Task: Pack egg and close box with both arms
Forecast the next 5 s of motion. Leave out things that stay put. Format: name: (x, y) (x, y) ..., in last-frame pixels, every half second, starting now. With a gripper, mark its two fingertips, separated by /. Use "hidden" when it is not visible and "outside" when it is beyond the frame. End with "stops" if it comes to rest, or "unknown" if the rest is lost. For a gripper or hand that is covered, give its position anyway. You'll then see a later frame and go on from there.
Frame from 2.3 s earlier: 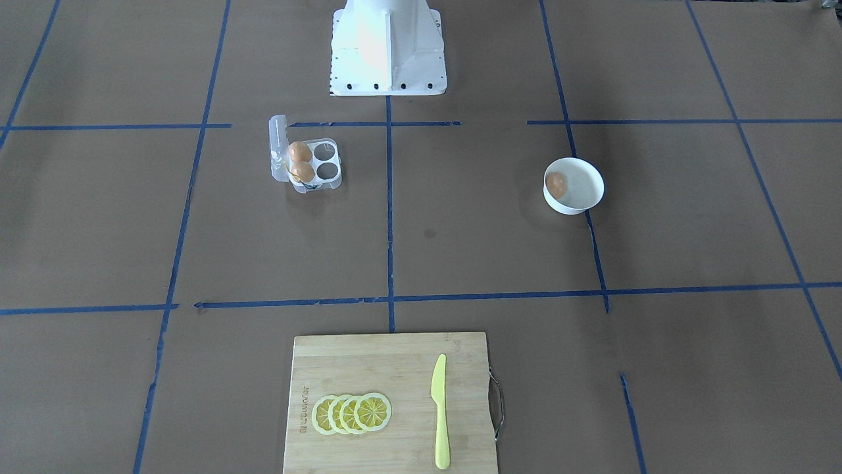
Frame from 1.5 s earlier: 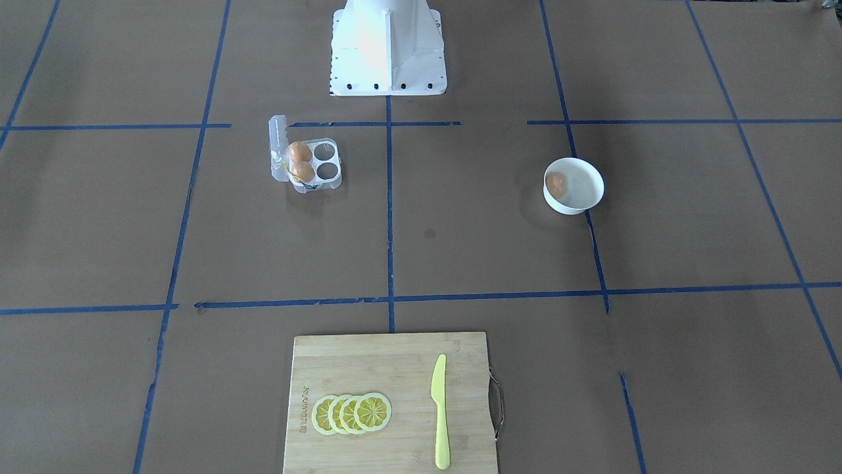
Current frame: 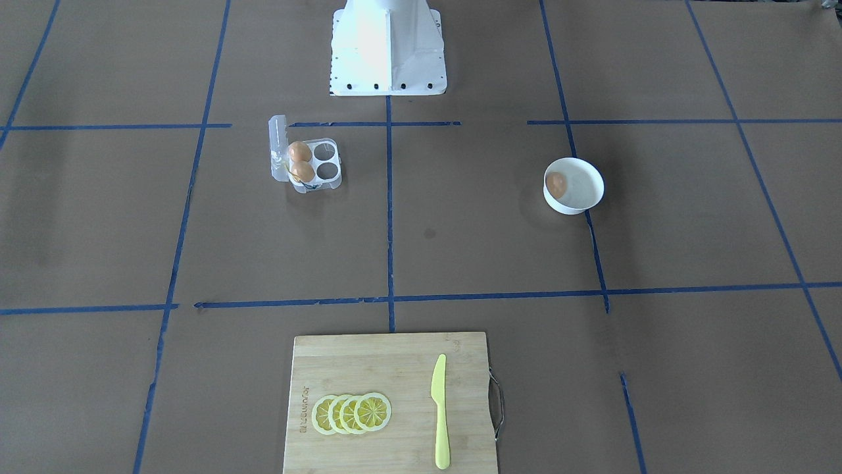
robot's left gripper: outside (817, 227)/(764, 203) (682, 215)/(641, 203) (621, 197)/(590, 192) (590, 187)/(563, 181) (587, 188)/(561, 180) (583, 191)/(557, 184) (578, 193)/(552, 186) (578, 195)/(552, 188) (571, 200)/(546, 194) (568, 199)/(551, 194)

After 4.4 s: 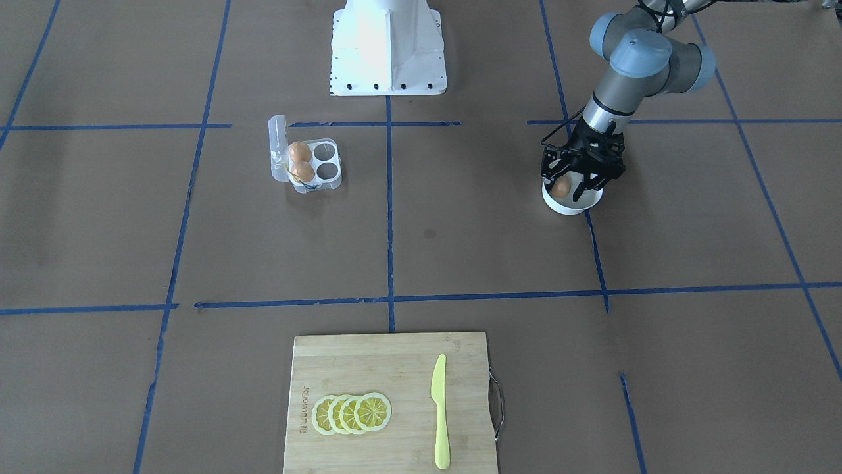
robot's left gripper: (573, 199)/(547, 192) (568, 200)/(549, 195) (568, 194)/(568, 194) (575, 196)/(555, 189) (581, 196)/(555, 188) (581, 194)/(551, 185) (582, 193)/(553, 181) (587, 192)/(559, 176) (585, 191)/(557, 174) (578, 184)/(551, 166) (578, 185)/(551, 167)

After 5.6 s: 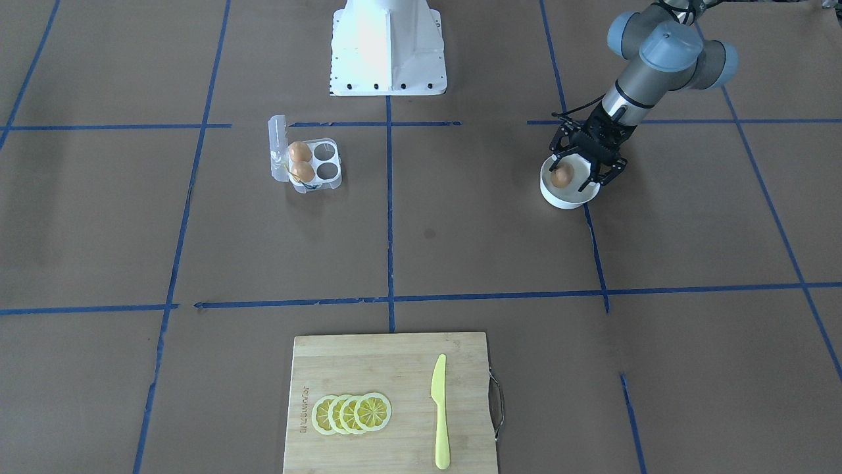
brown egg: (562, 175) (565, 176) (568, 176) (569, 176) (569, 174) (559, 168) (518, 160) (454, 154) (389, 142) (343, 136) (316, 137)
robot's left gripper: (578, 189)/(552, 170) (579, 190)/(552, 171) (578, 190)/(554, 173) (579, 191)/(555, 174) (575, 189)/(557, 176) (566, 180)/(548, 166) (530, 177)/(513, 159) (456, 172)/(441, 150) (382, 152)/(369, 131) (334, 153)/(323, 134) (312, 152)/(302, 133)

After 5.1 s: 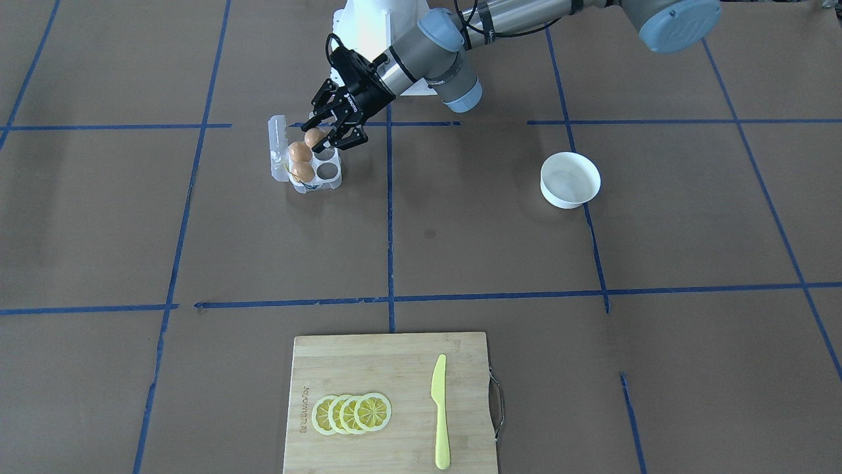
robot's left gripper: (311, 151)/(300, 133) (308, 149)/(298, 130) (316, 153)/(299, 122) (322, 156)/(300, 119) (373, 181)/(343, 143) (527, 210)/(480, 175) (706, 219)/(653, 204) outside/(821, 205) outside outside outside

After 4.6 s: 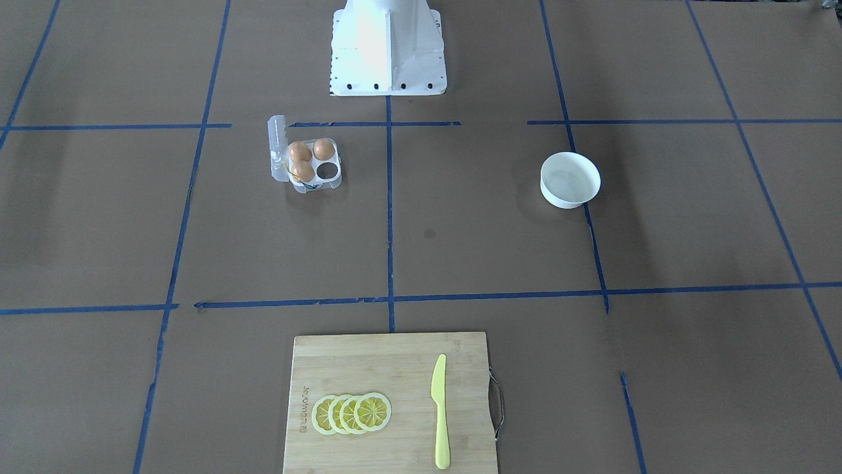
robot's right gripper: outside outside (22, 192)/(7, 195) (157, 183)/(156, 183) (268, 168)/(267, 168) (303, 164)/(301, 164) (255, 195)/(248, 195) (125, 225)/(107, 227) outside outside outside

